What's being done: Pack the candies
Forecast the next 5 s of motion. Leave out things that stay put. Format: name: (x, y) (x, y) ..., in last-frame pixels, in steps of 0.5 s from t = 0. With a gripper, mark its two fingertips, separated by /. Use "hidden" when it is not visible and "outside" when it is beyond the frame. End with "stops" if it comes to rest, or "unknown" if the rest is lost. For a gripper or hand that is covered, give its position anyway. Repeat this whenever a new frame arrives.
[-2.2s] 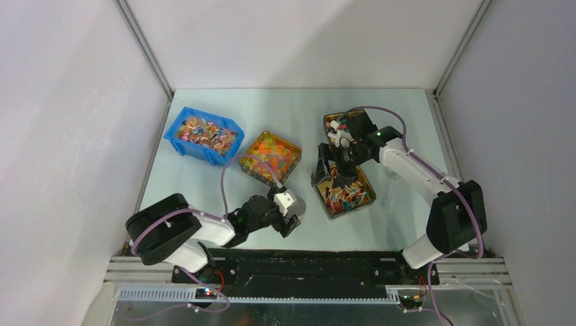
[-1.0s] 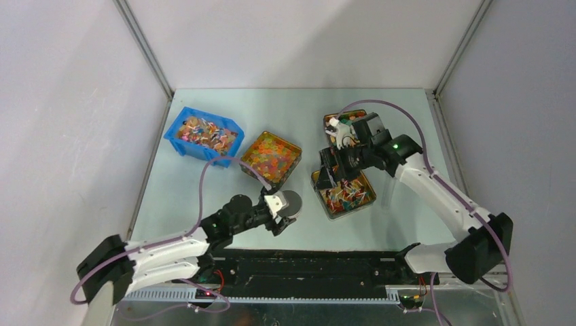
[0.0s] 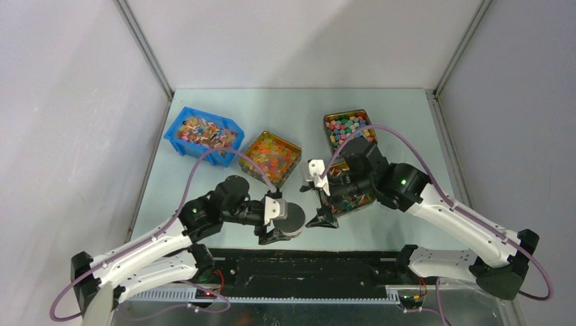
clear jar with silver lid: (289, 220) (288, 220) (288, 220) (288, 220) (287, 220) (285, 210) (285, 208) (285, 211) (284, 221) stops
robot's left gripper: (291, 211)/(291, 237) (291, 210)/(291, 236) (290, 211)/(290, 237) (290, 210)/(290, 236) (290, 209)/(290, 235) (284, 198)/(290, 222) (283, 195)/(290, 220) (284, 203)/(286, 228) (286, 211)/(284, 238) stops
robot's right gripper: (305, 224)/(300, 192) (298, 233)/(290, 200) (294, 229)/(287, 201) (294, 230)/(287, 201) (293, 229)/(286, 201) (287, 218)/(288, 191) (285, 218)/(290, 187) (302, 221)/(301, 188) (308, 233)/(298, 200) (295, 235)/(283, 202) (292, 236)/(281, 207)

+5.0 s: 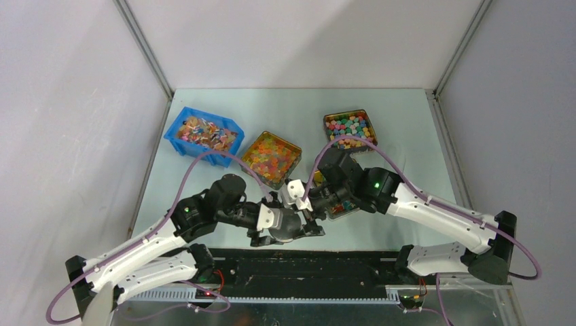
clear jar with silver lid: (284, 225) (284, 221) (283, 216) (282, 210) (283, 206) (284, 219) (285, 225) (285, 227) (284, 223) stops
robot's left gripper: (288, 215)/(284, 241) (287, 213)/(284, 240) (283, 203)/(285, 229) (281, 199)/(285, 224) (282, 196)/(287, 221) (284, 209)/(283, 236) (288, 215)/(284, 241) (288, 216)/(284, 243) (287, 215)/(286, 241) (286, 206)/(288, 232) (288, 211)/(288, 237)
robot's right gripper: (292, 236)/(281, 206) (292, 235)/(282, 208) (288, 225)/(285, 198) (283, 220)/(286, 194) (286, 218)/(289, 186) (306, 226)/(298, 193) (298, 238)/(285, 208) (292, 236)/(282, 210) (291, 234)/(284, 209) (285, 228)/(282, 200) (291, 235)/(282, 205)

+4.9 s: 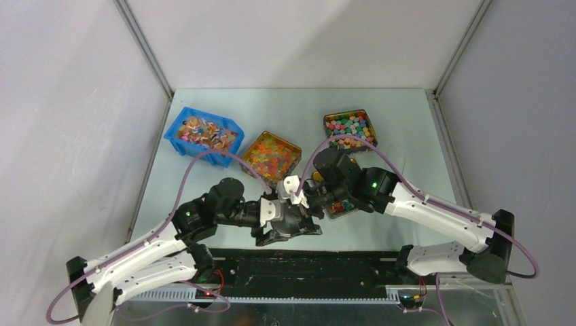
clear jar with silver lid: (285, 221) (285, 220) (285, 215) (283, 210) (288, 209) (295, 211) (303, 213) stops
robot's left gripper: (288, 210)/(288, 236) (288, 211)/(289, 237) (285, 205)/(289, 230) (281, 199)/(288, 223) (283, 196)/(291, 219) (287, 205)/(294, 226) (296, 207)/(303, 227) (305, 204)/(311, 223) (291, 204)/(301, 226) (271, 198)/(289, 215) (259, 182)/(281, 193)
robot's right gripper: (290, 235)/(282, 204) (291, 233)/(283, 206) (282, 227)/(281, 199) (282, 223)/(286, 192) (299, 216)/(307, 187) (315, 204)/(327, 179) (320, 201)/(334, 178) (324, 200)/(338, 177) stops

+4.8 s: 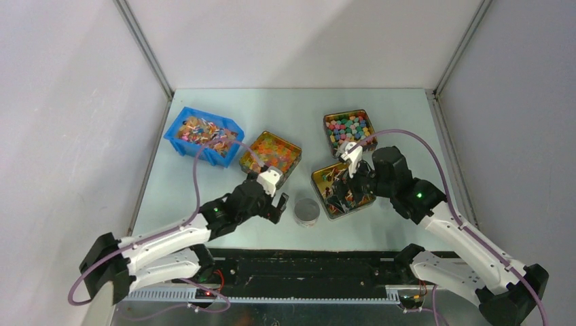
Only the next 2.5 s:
robot's left gripper: (263, 191)/(284, 205) (247, 174)/(268, 180) (205, 159)/(230, 159) (197, 171)/(223, 170) (197, 163)/(221, 164) (190, 160)/(214, 158)
robot's right gripper: (325, 198)/(340, 176) (334, 190)/(351, 174) (362, 179)/(385, 173) (375, 179)/(400, 177) (381, 169)/(406, 167) (374, 163)/(398, 160)

